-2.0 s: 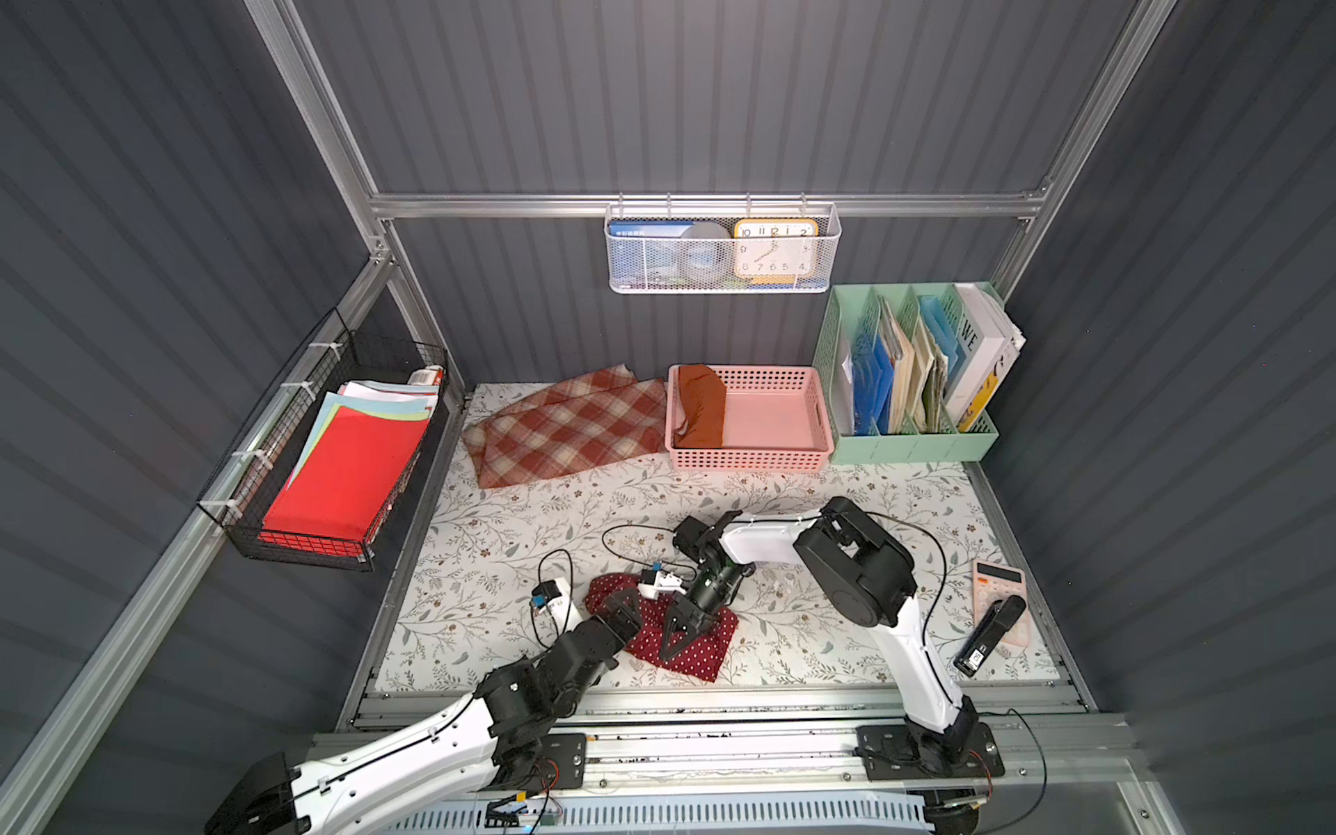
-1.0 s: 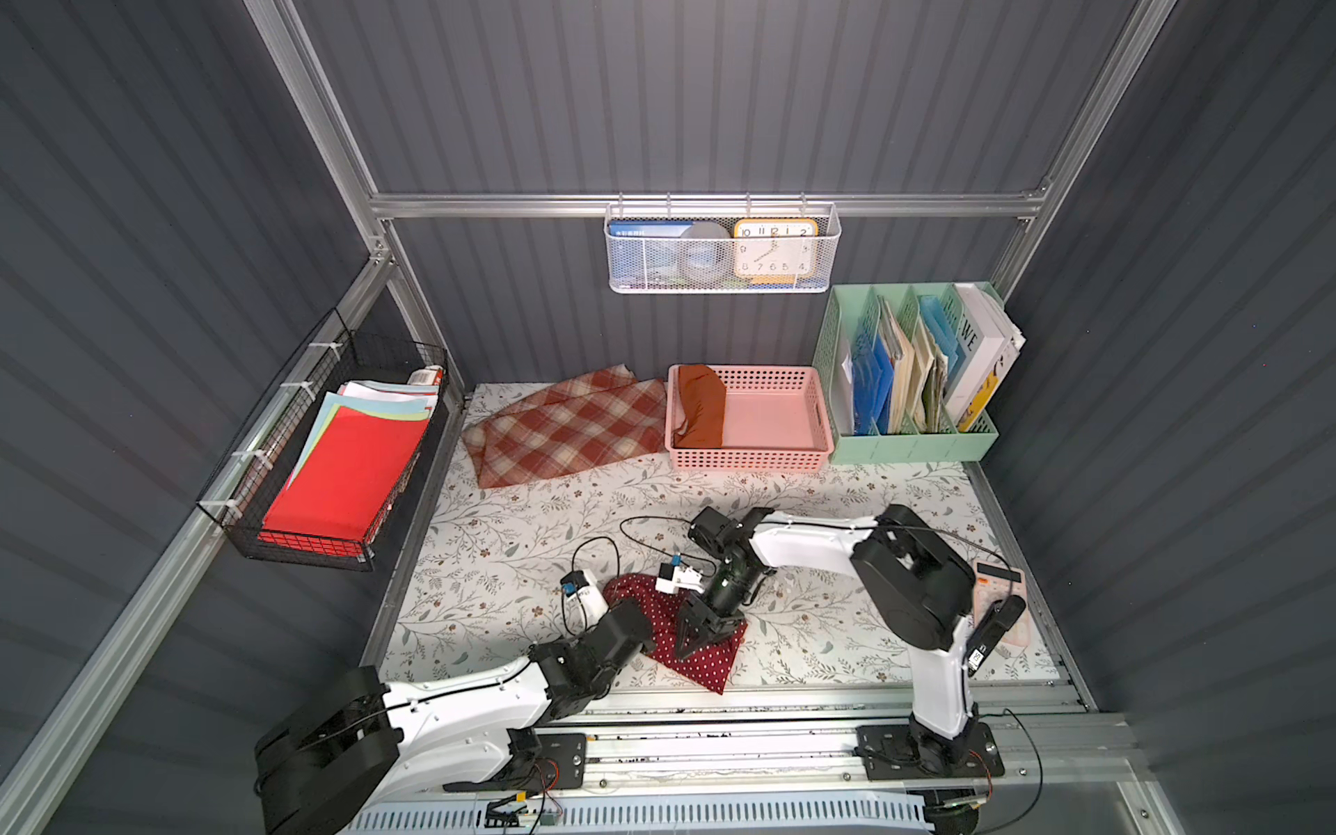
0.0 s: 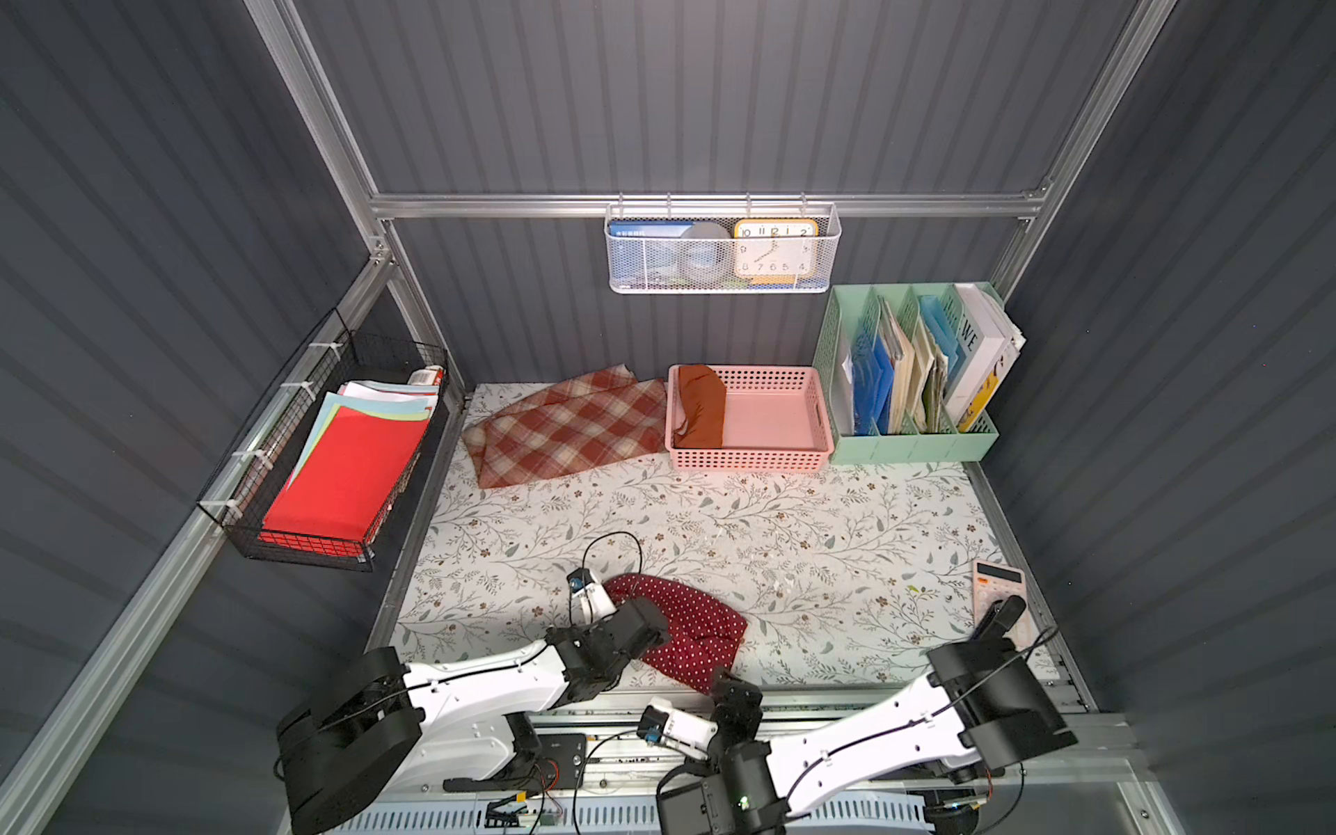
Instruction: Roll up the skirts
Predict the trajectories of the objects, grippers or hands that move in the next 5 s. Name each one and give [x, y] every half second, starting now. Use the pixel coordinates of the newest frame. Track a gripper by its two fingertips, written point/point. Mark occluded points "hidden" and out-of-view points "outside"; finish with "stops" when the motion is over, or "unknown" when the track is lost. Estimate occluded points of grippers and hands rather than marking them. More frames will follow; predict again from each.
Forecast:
red polka-dot skirt: [678, 628] [678, 626] [672, 622] [670, 616] [669, 614] [663, 623] [661, 624] [660, 621] [662, 614] [665, 608] [670, 601]
robot's left gripper: [630, 610]/[631, 609] [633, 609]/[634, 609] [626, 609]/[626, 609] [615, 612]/[641, 594] [559, 602]/[599, 566] [564, 611]/[605, 576] [590, 628]/[620, 594] [625, 632]/[649, 602] [647, 622]/[662, 605] [650, 615]/[661, 604] [658, 603]/[660, 601]
robot's right gripper: [703, 715]/[718, 666] [686, 682]/[697, 637] [684, 651]/[688, 624] [686, 646]/[687, 636] [677, 654]/[681, 644] [659, 658]/[662, 658] [658, 653]/[661, 655] [657, 650]/[660, 652] [660, 639]/[663, 641] [661, 637]/[664, 639] [666, 633]/[674, 637]

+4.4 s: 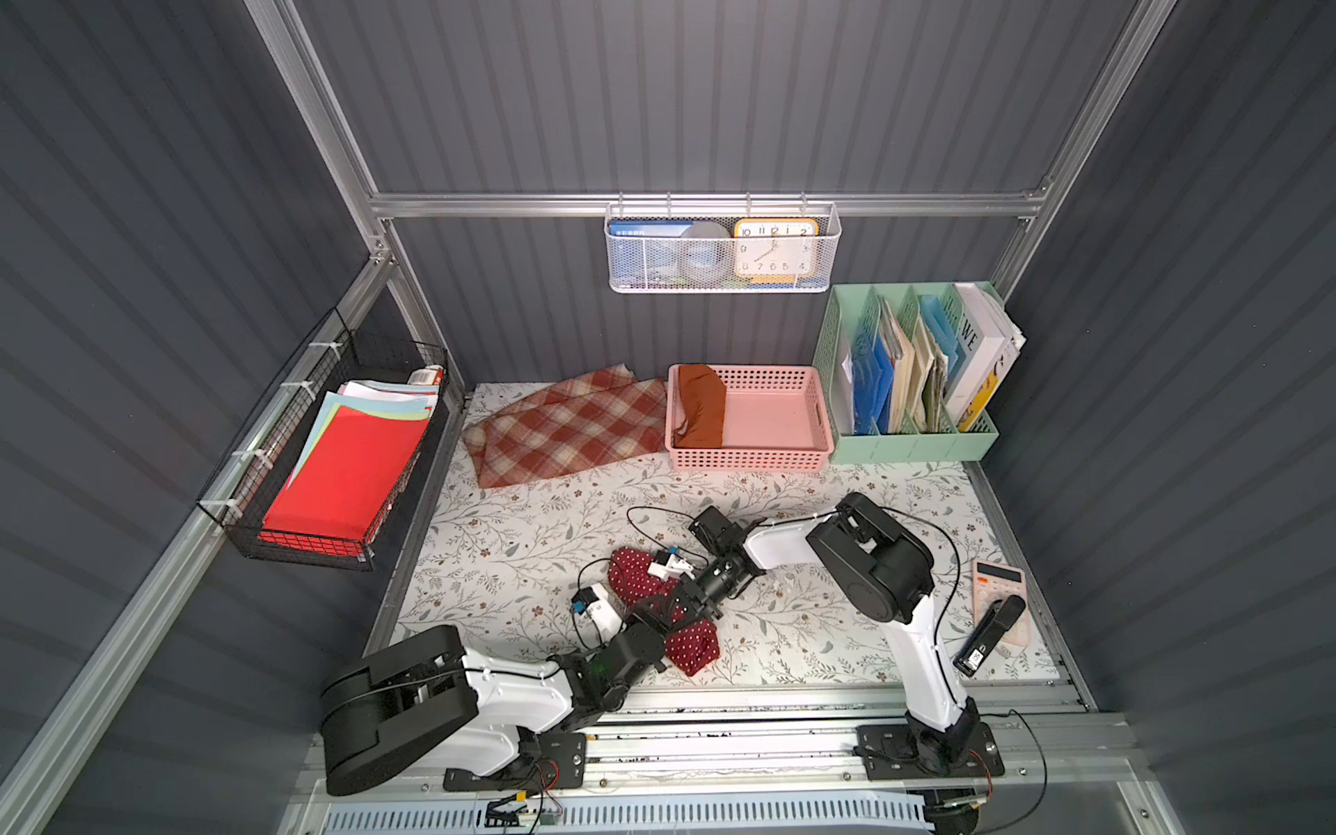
red polka-dot skirt: [664, 610] [669, 603] [675, 600] [678, 599] [678, 599] [678, 601] [674, 603] [669, 605] [668, 605] [672, 605] [689, 600]
robot's left gripper: [649, 618]/[663, 601] [659, 603]/[660, 602] [661, 606]/[663, 604] [665, 604]/[667, 602] [667, 603]/[669, 602] [666, 606]/[686, 596] [655, 616]/[679, 603] [637, 616]/[667, 598] [638, 624]/[676, 607] [655, 617]/[690, 604] [697, 612]/[701, 610]
robot's right gripper: [661, 637]/[664, 639] [665, 632]/[669, 634] [679, 639]/[694, 640] [717, 623]/[738, 621] [700, 609]/[704, 609] [694, 628]/[695, 628] [686, 630]/[687, 630] [685, 631]/[686, 631] [685, 631]/[686, 631] [685, 631]/[686, 631] [700, 624]/[700, 624]

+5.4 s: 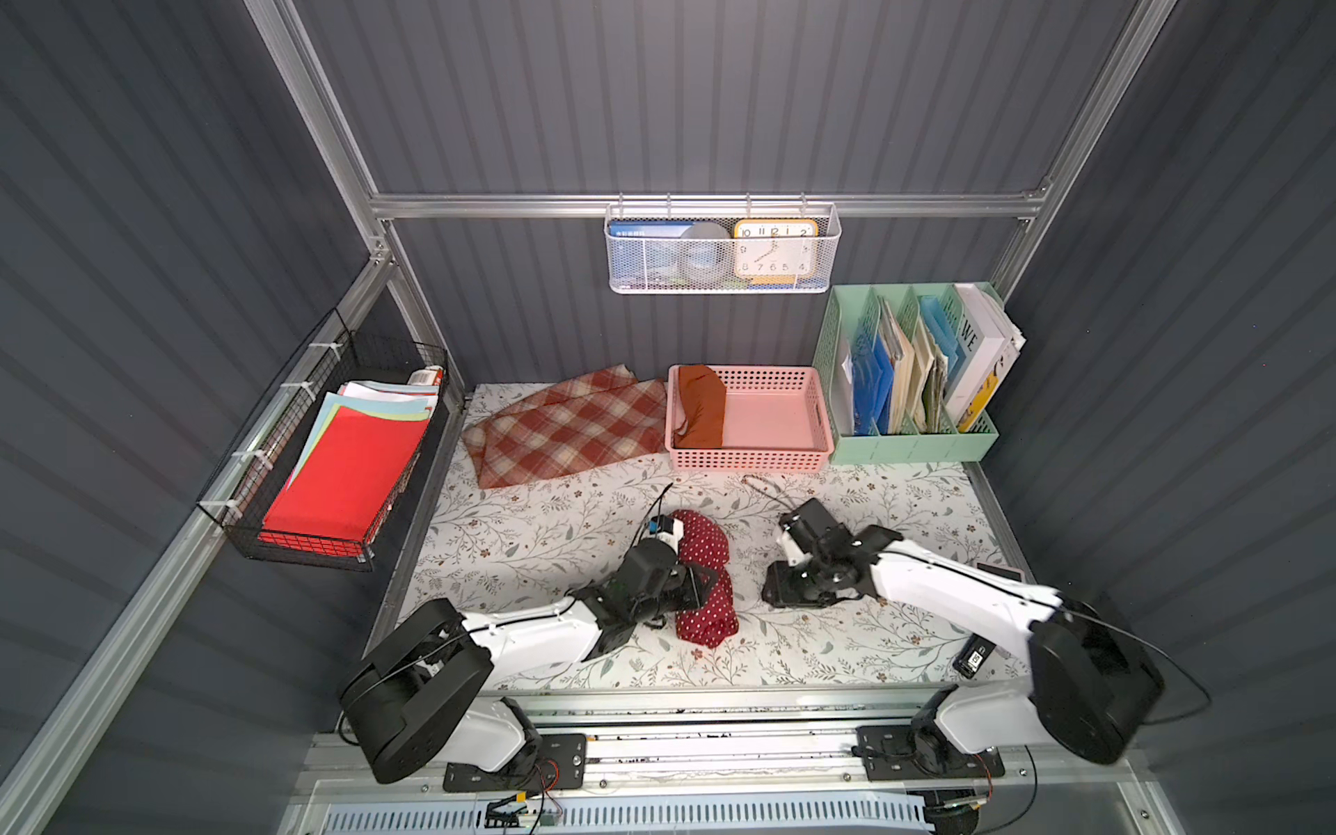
red polka-dot skirt: [701, 578] [766, 453] [770, 408] [761, 402] [750, 406] [739, 410] stops
red plaid skirt: [566, 428] [566, 428] [566, 428] [566, 428] [566, 428] [566, 428] [566, 428] [567, 438] [573, 483] [606, 551] [721, 586]
robot's left gripper: [709, 577]/[714, 577] [775, 461]/[781, 463] [784, 405]/[789, 407] [753, 420]/[758, 421] [729, 427]/[757, 432] [711, 397]/[751, 404] [581, 394]/[581, 394] [583, 442]/[583, 442] [581, 507]/[581, 507] [609, 574]/[609, 574] [766, 587]/[766, 587]
robot's right gripper: [760, 599]/[780, 598] [832, 579]/[855, 584] [823, 581]/[844, 586] [814, 576]/[834, 581] [813, 575]/[833, 581] [814, 573]/[835, 578] [819, 577]/[822, 577] [816, 574]/[816, 574] [815, 568]/[816, 568] [814, 568]/[815, 569] [826, 549]/[827, 549]

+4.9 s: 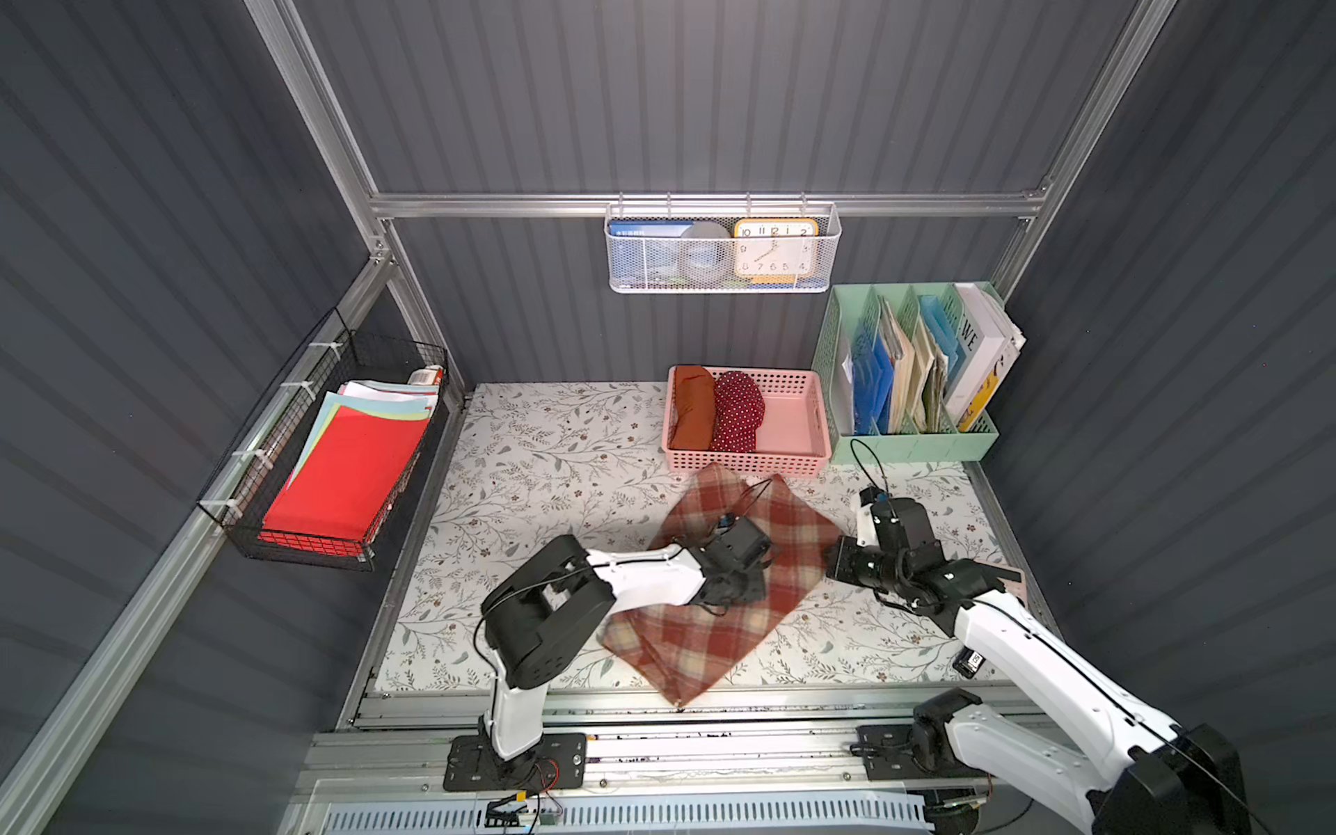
red plaid skirt: [718, 582] [735, 601] [741, 601] [761, 605] [785, 604] [774, 590] [763, 585] stops
robot's left gripper: [749, 586]/[749, 586] [745, 620]/[759, 622] [644, 628]/[662, 620] [657, 657]/[657, 657] [680, 596]/[680, 596] [661, 558]/[661, 558] [627, 548]/[640, 538] [652, 547]/[676, 537] [661, 552]/[669, 550] [672, 542]/[672, 542] [642, 549]/[642, 549]
robot's right gripper: [822, 554]/[823, 554] [810, 541]/[811, 541] [729, 520]/[730, 520] [761, 539]/[761, 539] [814, 561]/[815, 561] [794, 547]/[794, 547] [795, 530]/[810, 533] [858, 556]/[886, 566] [866, 557]/[872, 560] [873, 545]/[874, 546] [873, 528]/[874, 529]

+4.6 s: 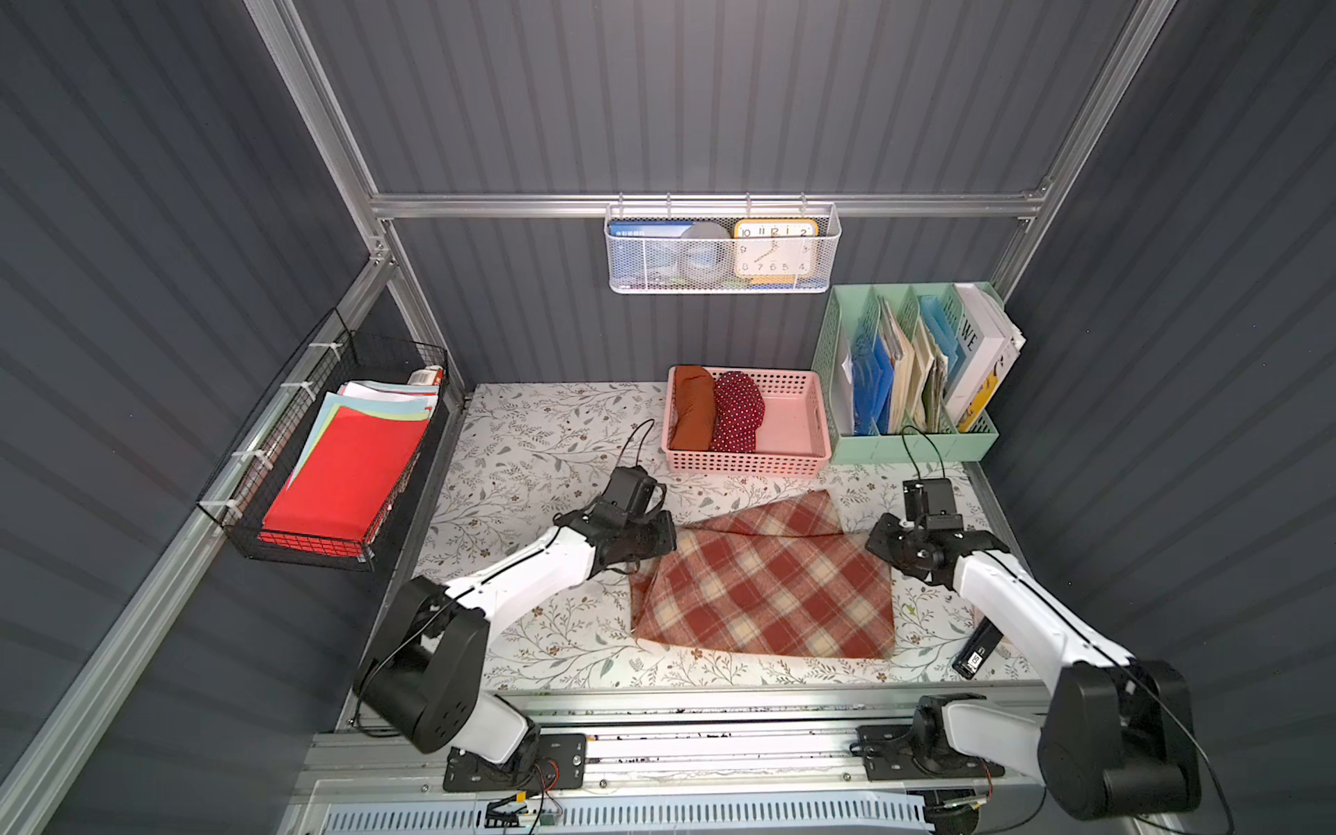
red plaid skirt: [764, 582] [760, 579] [754, 576] [749, 573] [749, 572] [747, 571] [735, 569] [722, 566] stops
robot's left gripper: [673, 535]/[673, 535] [638, 556]/[638, 556] [627, 561]/[627, 561] [611, 549]/[626, 543] [615, 518]/[640, 508] [662, 541]/[662, 541] [636, 590]/[636, 590] [612, 596]/[642, 584] [601, 615]/[626, 604] [617, 611]/[622, 609] [630, 589]/[630, 589]
robot's right gripper: [878, 541]/[880, 542] [863, 519]/[865, 519] [835, 511]/[836, 512] [828, 496]/[830, 497] [818, 488]/[834, 492] [802, 573]/[803, 573] [777, 535]/[778, 535] [760, 521]/[766, 521] [778, 552]/[787, 552] [788, 563]/[798, 563] [745, 619]/[770, 604]

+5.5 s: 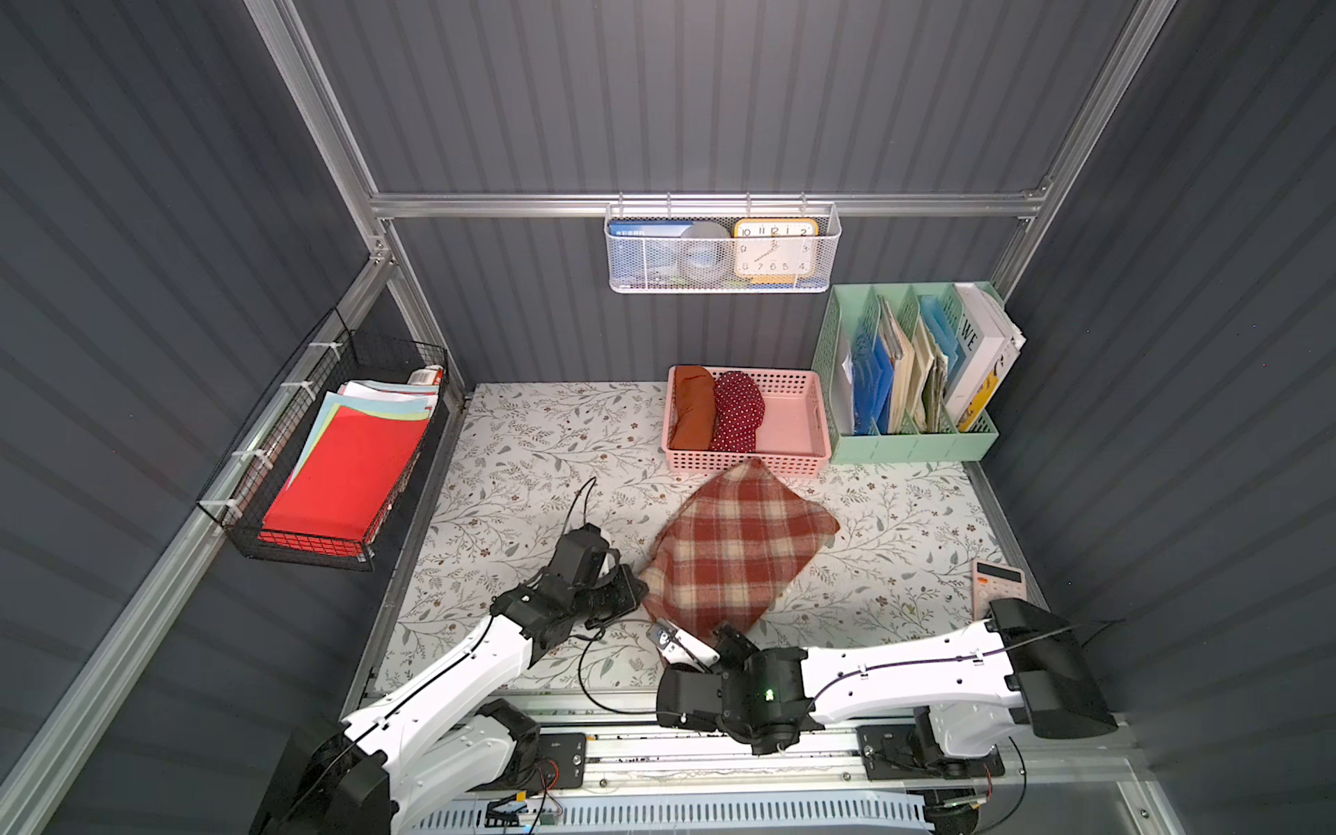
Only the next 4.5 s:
robot's left gripper: [645, 588]/[645, 588] [645, 588]/[645, 588] [645, 587]/[645, 587] [645, 591]/[645, 591] [640, 595]/[640, 595] [647, 603]/[647, 603] [682, 650]/[682, 650] [682, 620]/[682, 620] [678, 616]/[678, 616] [670, 613]/[670, 613]
robot's right gripper: [677, 684]/[710, 634] [646, 671]/[684, 626] [653, 667]/[692, 627] [645, 660]/[686, 617] [646, 652]/[689, 612] [722, 659]/[767, 621] [744, 680]/[785, 634] [707, 712]/[735, 654] [700, 690]/[727, 637] [700, 676]/[724, 629]

